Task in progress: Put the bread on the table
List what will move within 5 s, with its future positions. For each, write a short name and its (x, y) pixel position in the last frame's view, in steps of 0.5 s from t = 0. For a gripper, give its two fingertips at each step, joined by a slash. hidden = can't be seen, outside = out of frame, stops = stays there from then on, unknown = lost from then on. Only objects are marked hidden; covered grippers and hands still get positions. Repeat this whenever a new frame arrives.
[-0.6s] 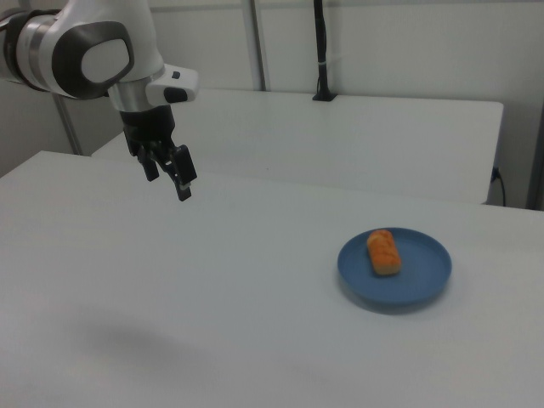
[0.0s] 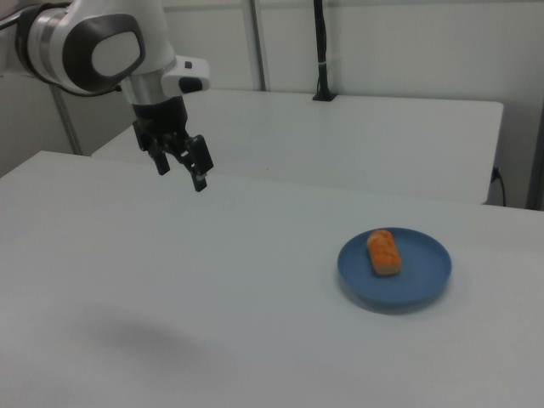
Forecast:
golden bread roll: (384, 252) (384, 252) (384, 252) (384, 252) (384, 252) (383, 248) (379, 224) (374, 200) (316, 177) (211, 154) (122, 182)
gripper: (202, 189)/(168, 174) (279, 183)/(241, 169) (367, 209)/(325, 201) (392, 230)/(352, 227) (400, 242)/(362, 240) (396, 251)/(373, 251) (390, 252)/(387, 252) (395, 212)/(391, 213) (333, 167)/(330, 167) (218, 152)/(216, 152) (119, 179)/(117, 180)

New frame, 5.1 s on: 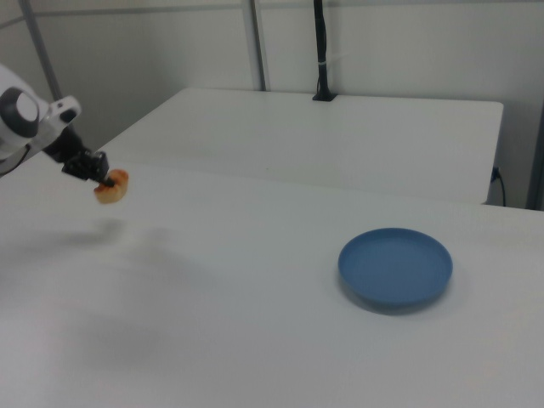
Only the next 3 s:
golden bread roll: (111, 186) (82, 207) (62, 221) (58, 225) (54, 229) stops
gripper: (114, 185)/(112, 186) (66, 203)/(65, 203) (63, 222)/(61, 222) (54, 228)/(45, 227) (56, 224)/(39, 219) (63, 190)/(43, 183) (105, 152)/(76, 147)

